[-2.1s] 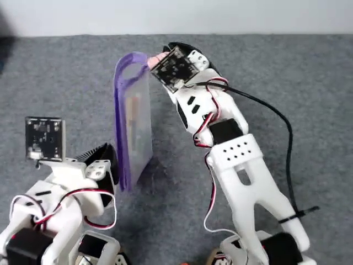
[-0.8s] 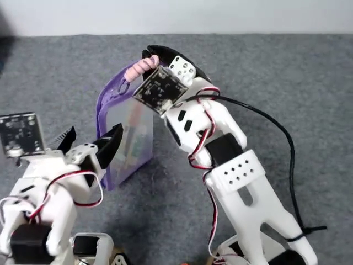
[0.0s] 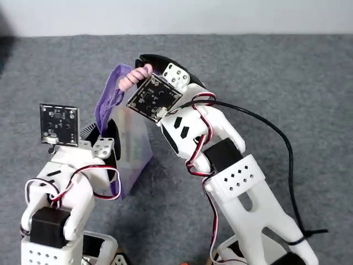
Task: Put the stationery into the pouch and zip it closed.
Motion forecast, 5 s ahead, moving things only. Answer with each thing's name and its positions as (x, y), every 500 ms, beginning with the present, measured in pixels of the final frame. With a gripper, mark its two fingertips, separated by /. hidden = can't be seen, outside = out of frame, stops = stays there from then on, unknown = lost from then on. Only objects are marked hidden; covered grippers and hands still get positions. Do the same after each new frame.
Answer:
left gripper: (101, 121)/(112, 119) (101, 122)/(111, 121) (101, 122)/(111, 121) (100, 123)/(110, 122) (100, 123)/(110, 122) (100, 124)/(110, 123) (99, 129)/(109, 128) stops
right gripper: (136, 60)/(141, 56) (138, 93)/(143, 88) (125, 110)/(130, 105) (115, 110)/(119, 105) (114, 99)/(120, 94) (120, 69)/(129, 62) (142, 50)/(151, 44) (131, 42)/(138, 38) (90, 73)/(110, 65) (86, 69)/(106, 60) (104, 47)/(114, 42)

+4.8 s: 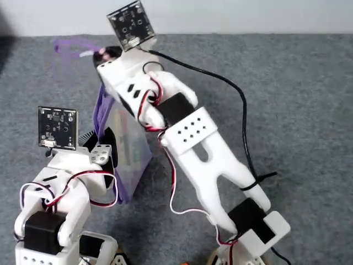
translucent purple zipper pouch: (122, 136) (124, 134) (119, 144) (118, 155) (133, 168) (168, 184) (196, 197) stops
left gripper: (99, 129)/(109, 128) (100, 129)/(111, 128) (95, 146)/(106, 144) (92, 153)/(116, 152) (99, 146)/(141, 148) (113, 137)/(152, 141) (119, 131)/(150, 135) (100, 133)/(104, 134) (100, 142)/(104, 142) (104, 152)/(108, 153) (111, 160)/(114, 160)
right gripper: (96, 53)/(106, 47) (116, 38)/(125, 33) (139, 30)/(146, 28) (157, 28)/(163, 26) (182, 40)/(188, 38) (228, 64)/(233, 62) (264, 94)/(269, 91) (256, 141)/(260, 139) (233, 169)/(238, 167) (229, 177)/(233, 174) (226, 187)/(231, 184)

